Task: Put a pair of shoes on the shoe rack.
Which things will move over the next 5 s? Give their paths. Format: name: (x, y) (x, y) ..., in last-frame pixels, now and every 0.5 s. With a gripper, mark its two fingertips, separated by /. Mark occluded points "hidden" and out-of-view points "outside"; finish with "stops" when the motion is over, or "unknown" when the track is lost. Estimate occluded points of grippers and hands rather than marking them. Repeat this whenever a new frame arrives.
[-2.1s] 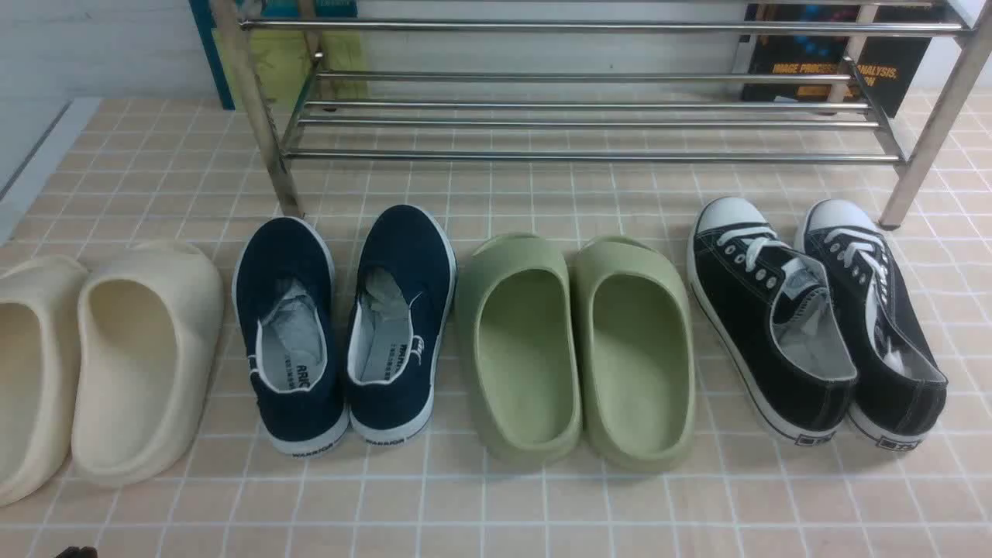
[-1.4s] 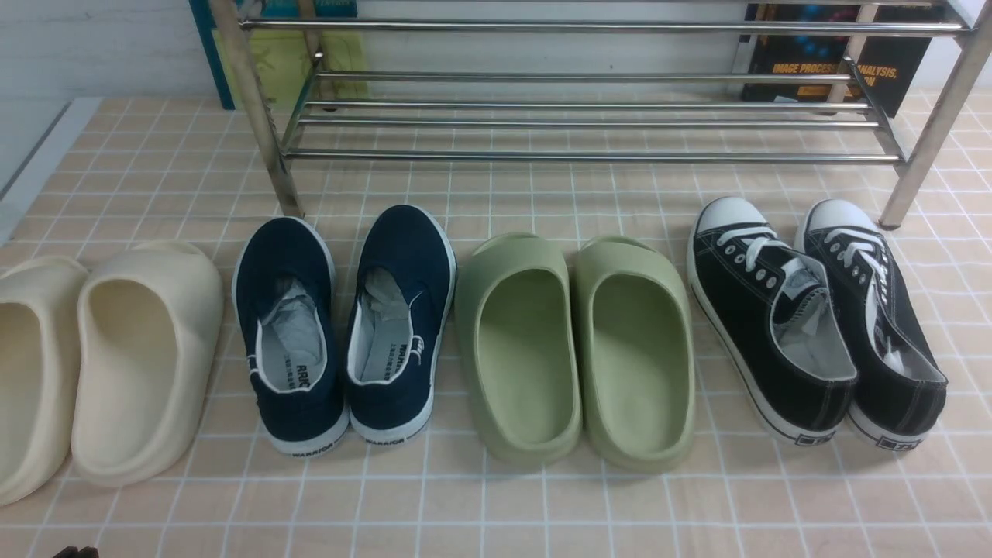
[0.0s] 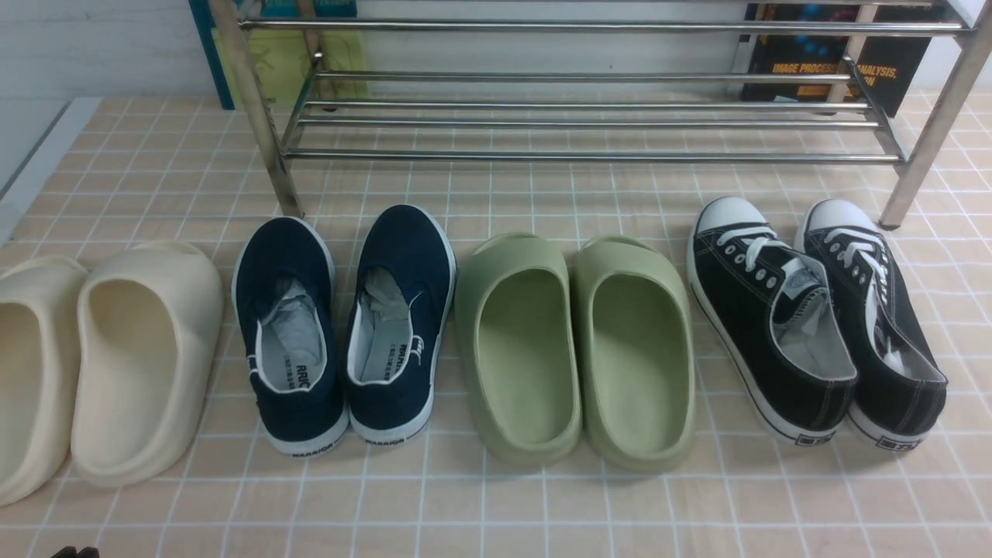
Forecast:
black lace-up sneaker: (770, 319) (770, 319) (770, 319) (770, 319) (771, 319) (774, 266) (726, 186) (686, 131) (684, 120) stops
robot's right gripper: outside outside outside (829, 316)/(862, 308) (737, 365)/(772, 354) (750, 334)/(752, 333) (697, 197)/(698, 196) (649, 140)/(651, 139) (644, 138)/(675, 124) (711, 77)/(758, 58) (871, 232)/(926, 225)

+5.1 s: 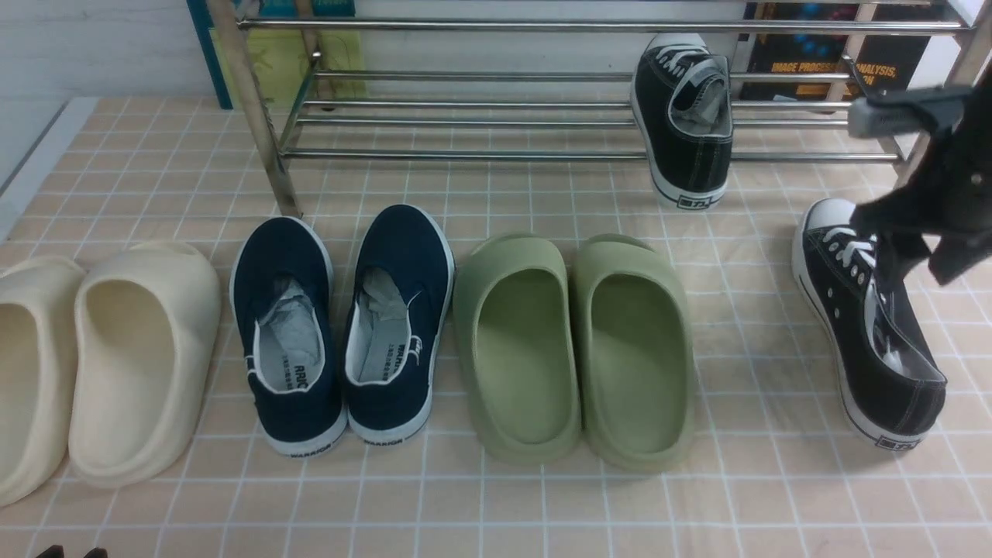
black lace-up sneaker: (871, 322) (868, 322) (868, 322) (860, 286) (840, 195) (814, 136) (791, 107) (793, 109) (780, 118) stops
robot's right gripper: (872, 286)/(926, 281) (838, 329)/(890, 327) (816, 271)/(872, 267) (838, 340)/(853, 337) (849, 212)/(857, 211) (782, 140)/(790, 139) (775, 112)/(783, 112) (762, 113)/(810, 114) (775, 142)/(829, 136) (788, 150)/(809, 147) (819, 58)/(883, 51)

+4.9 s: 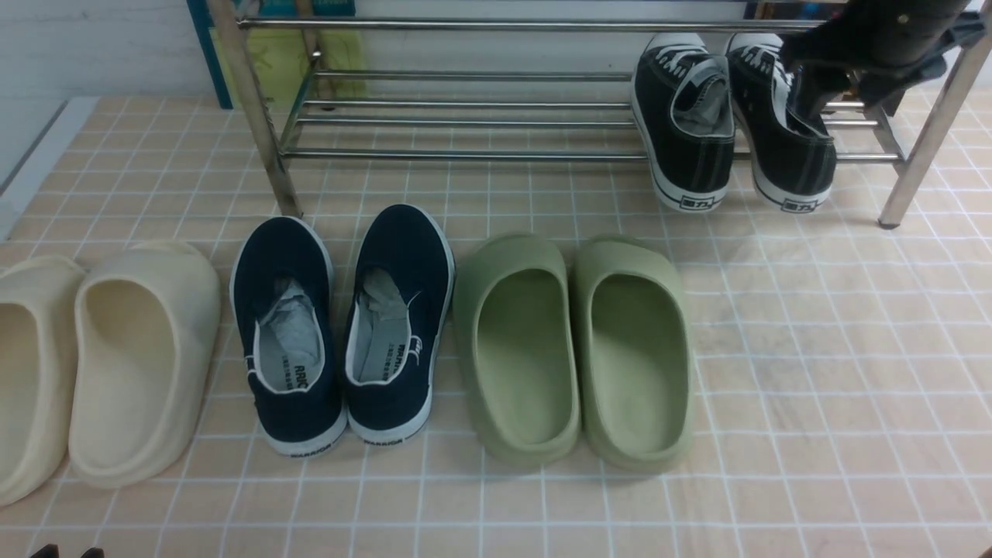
robot's right gripper: (800, 97)/(860, 89) outside outside outside outside outside outside outside outside stops

